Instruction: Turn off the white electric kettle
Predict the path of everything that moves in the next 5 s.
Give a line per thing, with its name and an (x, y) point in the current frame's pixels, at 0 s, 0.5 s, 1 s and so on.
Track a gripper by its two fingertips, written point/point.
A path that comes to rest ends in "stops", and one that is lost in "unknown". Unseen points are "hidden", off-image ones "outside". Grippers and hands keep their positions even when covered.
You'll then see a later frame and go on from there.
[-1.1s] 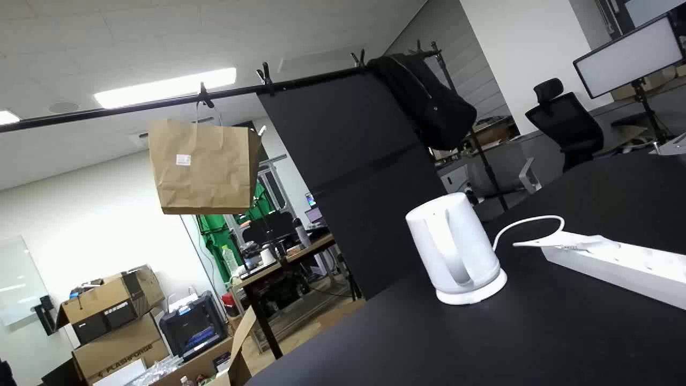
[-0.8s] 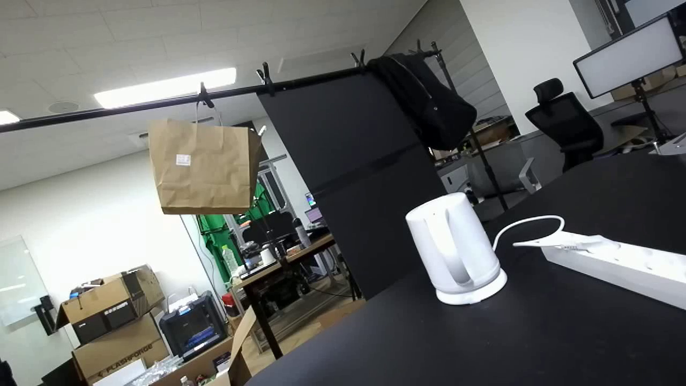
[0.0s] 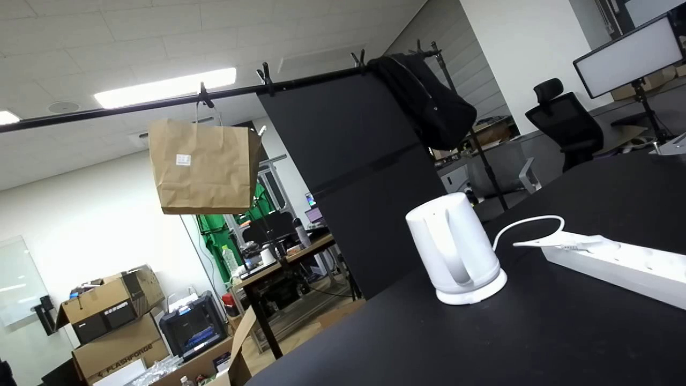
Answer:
robot gripper: outside outside (541, 46)/(571, 25) (458, 105)/(507, 82) (456, 112)/(505, 88) (454, 121)/(502, 96) (445, 166)/(487, 136) (433, 199)/(472, 168) (433, 211)/(470, 179) (438, 215)/(474, 188) (442, 220)/(476, 201)

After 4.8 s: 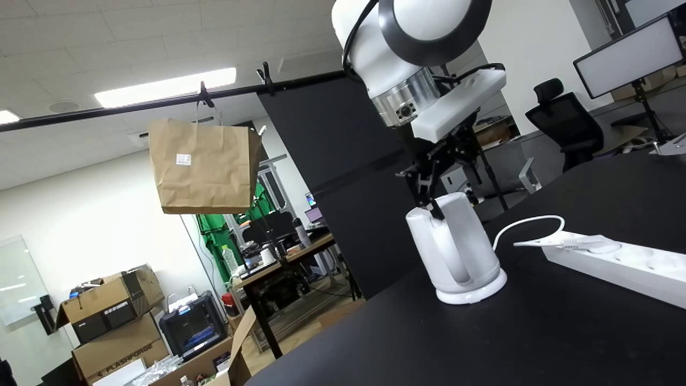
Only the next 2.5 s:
robot gripper: (442, 219)/(476, 199) (443, 222)/(476, 202) (446, 225)/(478, 202) (441, 225)/(476, 197) (413, 209)/(453, 180) (403, 187)/(443, 162)

